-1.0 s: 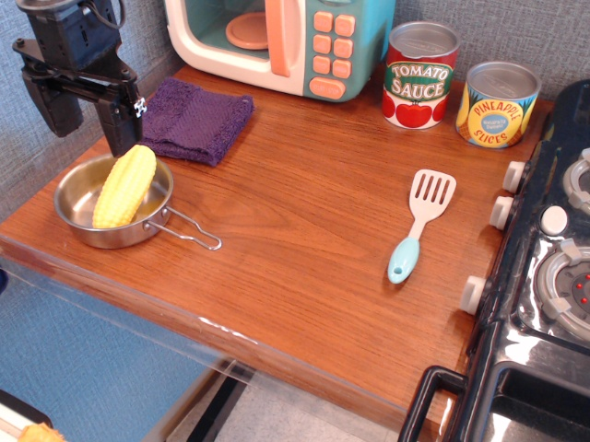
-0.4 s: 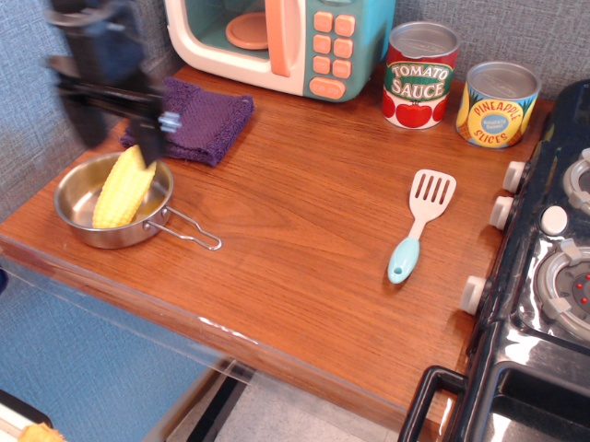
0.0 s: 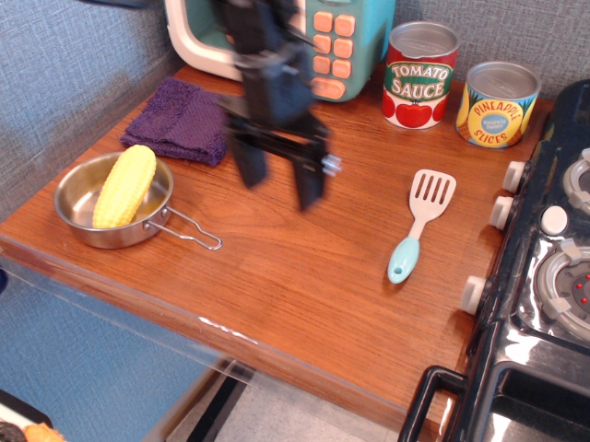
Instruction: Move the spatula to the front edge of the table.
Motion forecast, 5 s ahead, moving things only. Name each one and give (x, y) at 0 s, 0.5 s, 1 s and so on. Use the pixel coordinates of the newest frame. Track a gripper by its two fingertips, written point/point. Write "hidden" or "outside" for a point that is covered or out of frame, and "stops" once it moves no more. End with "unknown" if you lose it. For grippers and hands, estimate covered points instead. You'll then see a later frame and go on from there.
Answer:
white spatula with light blue handle: (421, 224) (421, 224) (421, 224) (420, 222) (411, 215) (349, 221) (283, 213) (282, 269) (298, 276) stops
black robot gripper: (254, 184)/(309, 208) (315, 227)/(370, 263) (354, 260)/(407, 300) (357, 256)/(406, 286) (357, 257)/(383, 269) (292, 266)/(319, 279) (224, 266)/(252, 280) (219, 316)/(252, 334) (224, 319)/(279, 349) (199, 267)/(259, 301) (181, 255)/(241, 293)

